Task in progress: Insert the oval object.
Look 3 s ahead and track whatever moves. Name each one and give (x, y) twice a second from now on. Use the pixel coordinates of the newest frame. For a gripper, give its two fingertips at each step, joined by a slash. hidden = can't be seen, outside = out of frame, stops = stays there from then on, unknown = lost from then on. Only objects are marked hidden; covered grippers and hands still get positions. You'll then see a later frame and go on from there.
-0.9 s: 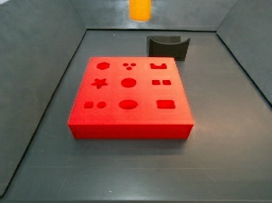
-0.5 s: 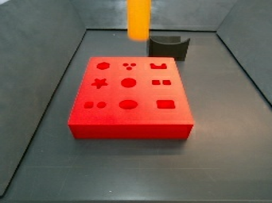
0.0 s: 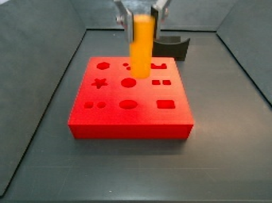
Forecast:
orange oval peg: (142, 47) (138, 62) (129, 75) (126, 83) (127, 85) (127, 90) (128, 100)
gripper: (152, 35)/(129, 39) (148, 52)/(126, 56) (139, 65)/(117, 69) (136, 73)/(115, 77) (135, 74)/(114, 78) (137, 80)/(117, 84) (137, 91)/(117, 94)

